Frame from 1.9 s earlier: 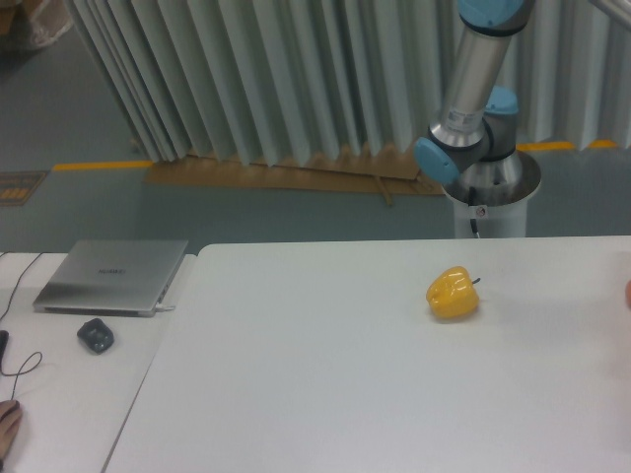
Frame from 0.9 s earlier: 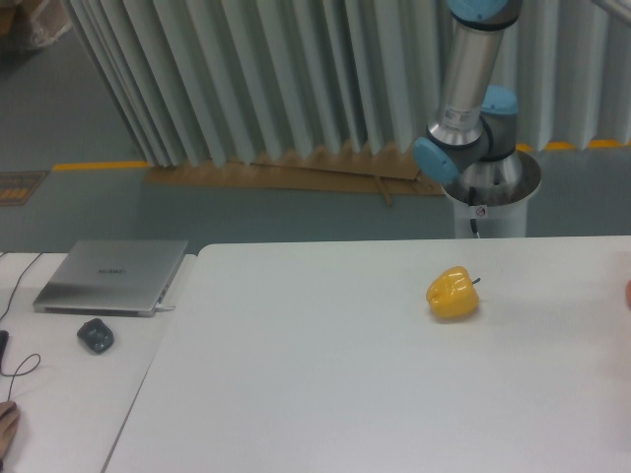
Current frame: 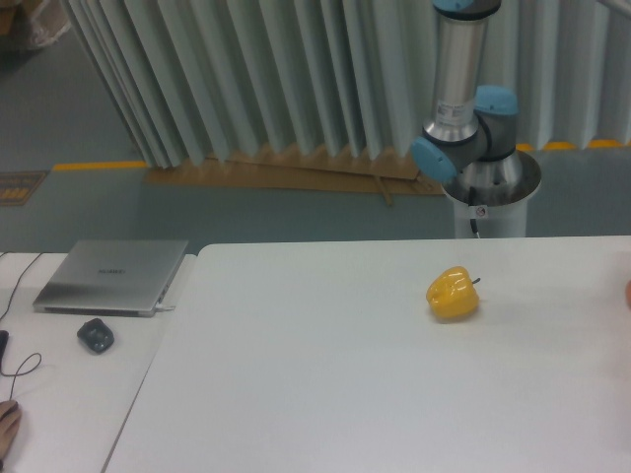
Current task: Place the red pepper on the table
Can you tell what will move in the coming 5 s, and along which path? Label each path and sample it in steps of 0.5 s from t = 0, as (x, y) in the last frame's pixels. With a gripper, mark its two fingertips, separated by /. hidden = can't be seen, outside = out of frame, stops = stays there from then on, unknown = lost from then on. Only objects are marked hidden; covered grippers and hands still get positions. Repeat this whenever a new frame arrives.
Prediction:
red bell pepper: hidden (628, 258) (581, 270) (557, 300) (550, 323) (557, 339) (563, 354) (563, 359) (562, 363) stops
robot gripper: outside outside (588, 280)/(581, 264) (563, 310)/(556, 293) (556, 333)/(549, 316) (562, 351)/(555, 333) (568, 367)/(561, 348) (565, 371)/(557, 351) (563, 374)/(554, 353) (564, 366)/(555, 351) (566, 351)/(559, 347)

